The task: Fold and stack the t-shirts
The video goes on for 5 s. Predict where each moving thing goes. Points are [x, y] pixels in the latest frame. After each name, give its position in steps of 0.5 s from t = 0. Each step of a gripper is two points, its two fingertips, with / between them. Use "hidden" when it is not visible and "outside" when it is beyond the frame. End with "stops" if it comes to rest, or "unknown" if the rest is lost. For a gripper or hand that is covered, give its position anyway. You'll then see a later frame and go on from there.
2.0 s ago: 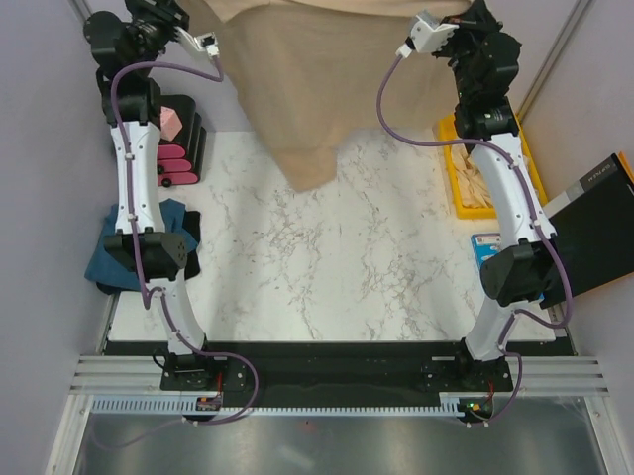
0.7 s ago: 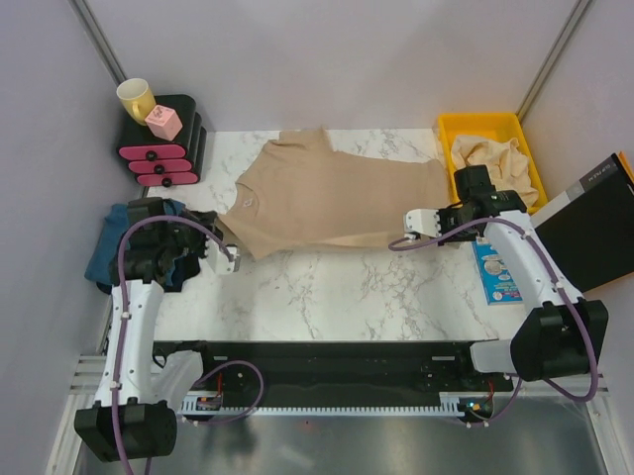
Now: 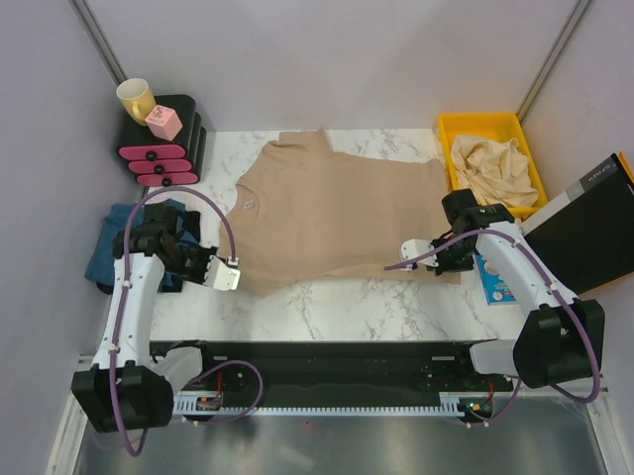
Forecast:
tan t-shirt: [330, 217] [332, 209] [334, 204] [336, 201] stops
robot's left gripper: [217, 269]/[217, 269] [226, 212]/[226, 212] [237, 182]/[237, 182] [242, 168]/[242, 168] [252, 149]/[252, 149] [253, 133]/[249, 158] [244, 133]/[243, 159] [251, 193]/[245, 220] [256, 201]/[249, 226] [252, 198]/[245, 223] [249, 222]/[241, 247]
robot's right gripper: [448, 269]/[448, 269] [449, 245]/[449, 245] [446, 241]/[446, 241] [448, 231]/[448, 231] [449, 234]/[449, 234] [451, 244]/[456, 223] [453, 224]/[459, 207] [429, 263]/[430, 247] [423, 262]/[424, 248] stops

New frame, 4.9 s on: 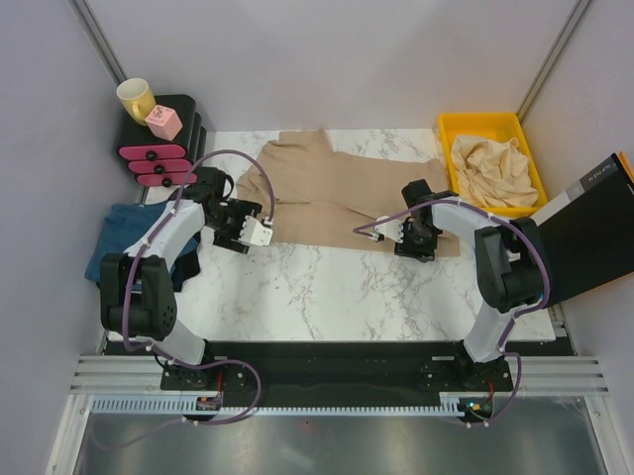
tan t-shirt: [337, 198] [337, 198] [336, 199] [332, 212] [329, 231] [328, 240] stops
robot's left gripper: [248, 217]/[240, 243] [249, 225]/[245, 246] [247, 231]/[247, 231] [239, 256]/[239, 256] [234, 279]/[234, 279] [242, 227]/[234, 255] [241, 211]/[236, 237] [241, 207]/[237, 232] [243, 207]/[239, 232] [245, 205]/[241, 230] [253, 211]/[248, 235]
robot's right gripper: [423, 261]/[423, 246] [423, 261]/[423, 246] [423, 256]/[423, 255] [424, 257]/[424, 257] [424, 284]/[424, 284] [425, 275]/[422, 263] [432, 273]/[431, 262] [430, 264]/[430, 262] [429, 245]/[429, 245] [430, 224]/[431, 214] [415, 205]/[416, 201]

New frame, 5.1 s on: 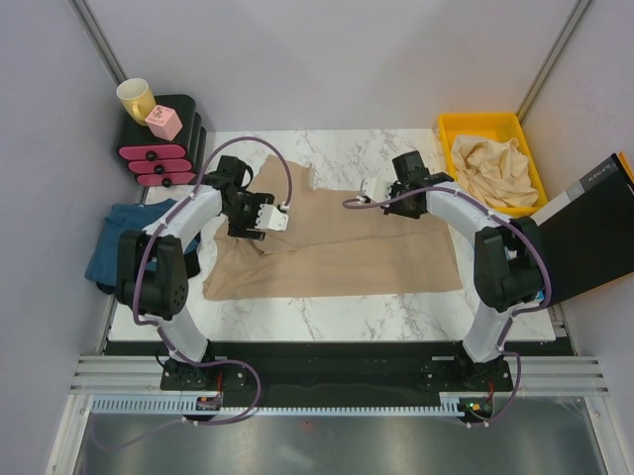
robot's left gripper: [258, 212]/[252, 235] [273, 230]/[264, 253] [274, 239]/[268, 256] [270, 245]/[269, 248] [271, 239]/[271, 239] [280, 223]/[280, 223] [293, 222]/[293, 222] [295, 219]/[294, 223] [280, 174]/[280, 204] [262, 221]/[258, 244] [260, 213]/[259, 230]
robot's right gripper: [408, 210]/[408, 210] [409, 225]/[409, 225] [409, 224]/[409, 224] [410, 224]/[410, 224] [413, 221]/[413, 221] [412, 219]/[412, 219] [412, 219]/[412, 219] [412, 219]/[412, 219] [412, 223]/[413, 217] [418, 235]/[418, 235] [413, 218]/[413, 218]

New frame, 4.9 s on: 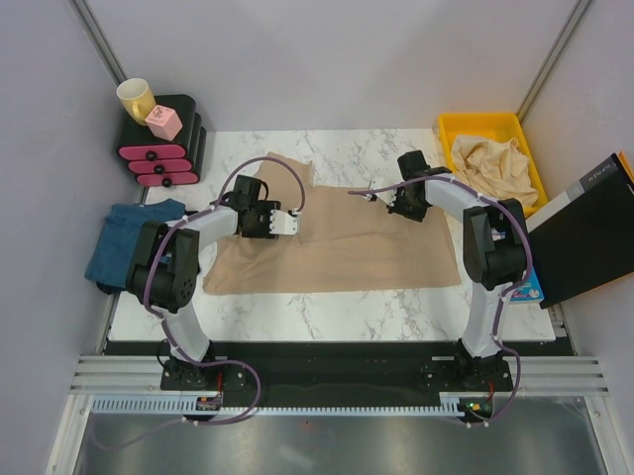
tan t-shirt: [328, 236] [328, 236] [328, 236] [328, 236] [327, 243] [325, 259] [325, 264] stops
robot's left gripper: [260, 212]/[260, 229] [260, 209]/[260, 221] [259, 262]/[259, 263] [258, 266]/[258, 266] [256, 271]/[256, 271] [254, 287]/[253, 289] [255, 202]/[257, 226] [234, 158]/[240, 176] [250, 164]/[253, 181] [256, 169]/[258, 186] [260, 164]/[262, 183]
robot's right gripper: [413, 218]/[413, 218] [416, 226]/[416, 226] [420, 264]/[420, 264] [420, 266]/[420, 266] [421, 273]/[421, 273] [423, 290]/[423, 290] [413, 231]/[417, 221] [423, 197]/[430, 190] [424, 211]/[428, 203] stops

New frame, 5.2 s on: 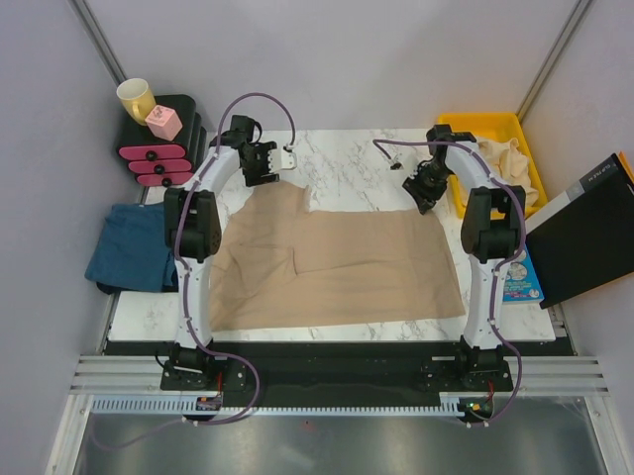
robot's left gripper: [262, 164]/[264, 183] [268, 163]/[269, 182] [272, 176]/[271, 186] [269, 187]/[269, 187] [265, 167]/[266, 185] [257, 172]/[267, 188] [259, 175]/[268, 184] [266, 182]/[266, 182] [265, 181]/[265, 181] stops

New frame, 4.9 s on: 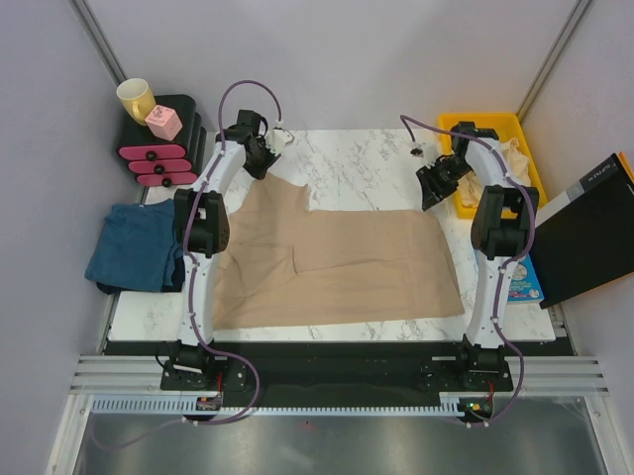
robot's right gripper: [423, 209]/[429, 205] [422, 216]/[427, 213] [423, 220]/[426, 219] [423, 219]/[426, 217] [423, 215]/[427, 213] [426, 211]/[426, 211] [428, 198]/[428, 198] [427, 202]/[432, 198] [425, 208]/[429, 205] [424, 216]/[427, 214] [427, 212]/[427, 212]

